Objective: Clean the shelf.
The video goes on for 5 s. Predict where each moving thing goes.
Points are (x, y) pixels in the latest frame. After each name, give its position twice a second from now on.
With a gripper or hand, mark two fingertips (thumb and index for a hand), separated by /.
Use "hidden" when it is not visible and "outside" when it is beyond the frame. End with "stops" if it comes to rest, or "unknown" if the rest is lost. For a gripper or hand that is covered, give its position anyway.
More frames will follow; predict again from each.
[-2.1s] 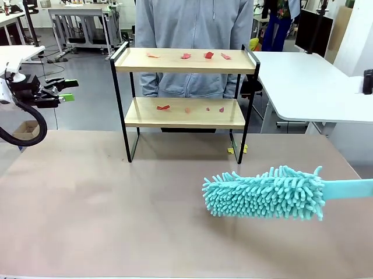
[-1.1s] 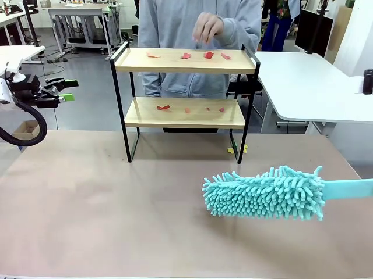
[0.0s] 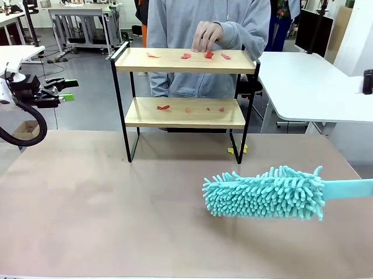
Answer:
turquoise microfiber duster: (294, 192) (281, 163) (255, 119) (225, 79) (195, 38) (171, 18) (152, 15) (139, 25) (135, 37) (135, 43) (143, 47)
thin orange-red paper scrap: (153, 56) (153, 56) (153, 56) (153, 56) (153, 56) (153, 56) (153, 56) (153, 56) (153, 56) (154, 56) (161, 57)
human hand: (193, 48)/(195, 52) (197, 33)/(198, 37) outside outside outside outside outside outside outside outside outside
robot's right gripper: outside outside (322, 91)/(318, 91) (232, 35)/(225, 33) (231, 32)/(224, 30) (193, 19)/(186, 18) (163, 24)/(157, 23) (142, 34)/(137, 33) (137, 43)/(131, 42) (135, 56)/(130, 55) (143, 56)/(138, 55)

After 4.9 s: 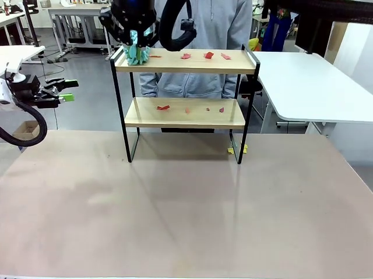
turquoise microfiber duster: (136, 47) (170, 48) (231, 53) (252, 48) (258, 38) (268, 24) (224, 52) (213, 114) (252, 183) (275, 217) (281, 211)
thin orange-red paper scrap: (155, 56) (187, 58) hidden hidden hidden (254, 63) stops
pink-red paper scrap: (186, 56) (194, 56) hidden hidden hidden (274, 147) stops
folded red paper scrap: (209, 55) (209, 55) hidden (250, 105) (253, 127) (255, 139) stops
oblong pink paper scrap: (226, 56) (226, 56) hidden (258, 101) (260, 129) (262, 145) stops
robot's right gripper: (138, 56)/(133, 55) (178, 58)/(173, 56) (241, 71)/(236, 69) (264, 68)/(258, 66) (262, 68)/(256, 66) (285, 41)/(279, 39) (260, 59)/(255, 57) (271, 135)/(268, 136) (327, 179)/(325, 181) (364, 221)/(364, 223) (369, 219)/(369, 222)

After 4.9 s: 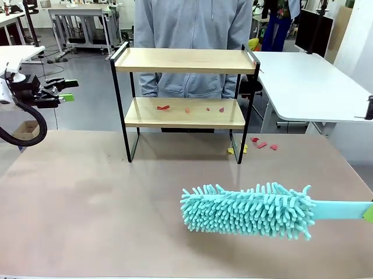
turquoise microfiber duster: (281, 211) (281, 212) (281, 213) (281, 213) (281, 213) (281, 213) (275, 206) (227, 158) (196, 129) (190, 126) (166, 116)
robot's right gripper: (370, 219)/(370, 222) (368, 220)/(369, 223) (368, 220)/(369, 223) (368, 220)/(369, 223) (368, 220)/(369, 223) (368, 220)/(369, 223) (360, 214)/(360, 217) (286, 171)/(283, 172) (237, 159)/(232, 159) (240, 159)/(235, 159) (193, 144)/(188, 144)

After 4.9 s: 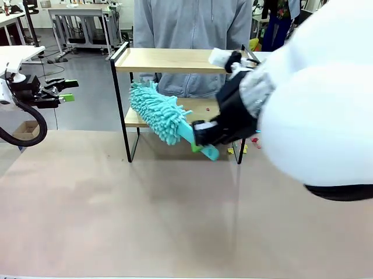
turquoise microfiber duster: (168, 119) (158, 106) (152, 104) (149, 105) (152, 109) (160, 107) (178, 103) (215, 101) (245, 104) (249, 105) (219, 111)
two-tier wooden shelf with black frame: (185, 96) (185, 96) (185, 96) (185, 96) (185, 96) (185, 96) (185, 96) (186, 96) (189, 97) (194, 99) (194, 99)
thin orange-red paper scrap: hidden hidden hidden (254, 63) (254, 63) hidden hidden hidden (256, 63) (259, 162) (259, 162)
red paper strip: hidden hidden hidden hidden hidden hidden hidden hidden (251, 145) (253, 164) (253, 164)
tiny red paper scrap: (207, 109) hidden hidden hidden hidden hidden hidden hidden hidden (246, 156) (246, 156)
small pink paper scrap: hidden hidden hidden hidden hidden hidden hidden hidden (253, 141) (259, 149) (259, 149)
robot's right gripper: (201, 149)/(196, 149) (174, 135)/(170, 134) (157, 120)/(153, 119) (150, 127)/(145, 126) (155, 132)/(151, 131) (155, 132)/(151, 131) (177, 122)/(173, 121) (218, 121)/(214, 120) (262, 127)/(257, 125) (261, 129)/(256, 127) (241, 131)/(236, 130)

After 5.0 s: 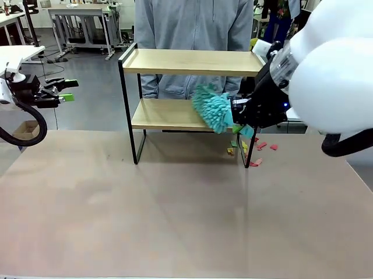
turquoise microfiber duster: (219, 111) (209, 139) (227, 168) (275, 190) (291, 196) (291, 195) (290, 194) (290, 194) (286, 184) (261, 139) (226, 131)
robot's left gripper: (74, 98)/(78, 84) (74, 98)/(78, 84) (74, 98)/(78, 84) (74, 98)/(78, 84) (74, 98)/(78, 84) (74, 98)/(78, 84) (74, 98)/(78, 84) (74, 98)/(78, 84) (74, 98)/(78, 84) (65, 97)/(74, 83) (51, 97)/(65, 88)
robot's right gripper: (241, 131)/(236, 130) (237, 145)/(233, 144) (284, 183)/(281, 184) (359, 197)/(358, 198) outside/(372, 204) outside/(372, 203) outside/(372, 203) outside/(372, 203) outside/(372, 198) (340, 148)/(341, 149) (305, 140)/(307, 142)

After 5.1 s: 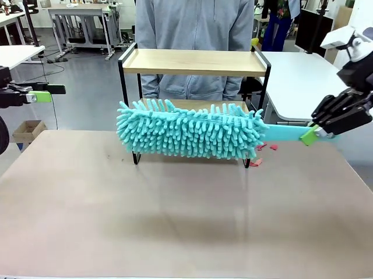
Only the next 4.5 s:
robot's left gripper: (51, 98)/(65, 89) (52, 106)/(69, 98) (52, 106)/(68, 97) (59, 104)/(76, 93) (110, 115)/(118, 100) (117, 117)/(124, 103) (127, 126)/(134, 113) (138, 136)/(146, 122) (149, 136)/(158, 123) (160, 133)/(162, 129)
robot's right gripper: (301, 140)/(303, 142) (293, 138)/(294, 140) stops

